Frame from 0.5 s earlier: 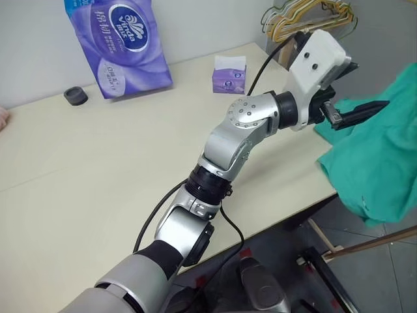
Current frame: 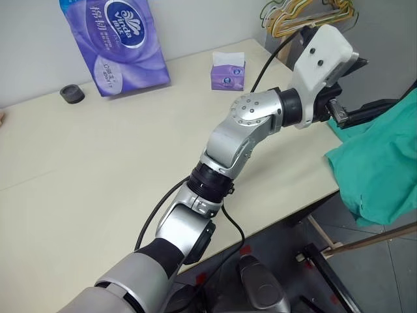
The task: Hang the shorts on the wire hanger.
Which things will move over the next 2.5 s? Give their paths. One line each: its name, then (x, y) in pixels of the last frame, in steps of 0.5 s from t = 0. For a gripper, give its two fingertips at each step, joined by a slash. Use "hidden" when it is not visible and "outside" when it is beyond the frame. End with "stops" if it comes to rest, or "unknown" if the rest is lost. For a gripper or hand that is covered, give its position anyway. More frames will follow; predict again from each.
green shorts: (384, 160) (383, 161) (380, 157) (376, 153) (384, 175) (405, 218)
left gripper: (368, 61)/(401, 100) (383, 77)/(410, 122) (395, 94)/(414, 144) (378, 104)/(394, 152) (269, 121)/(288, 148) (175, 135)/(204, 138)
right gripper: outside outside outside outside (332, 104)/(367, 86) (267, 131)/(295, 120)

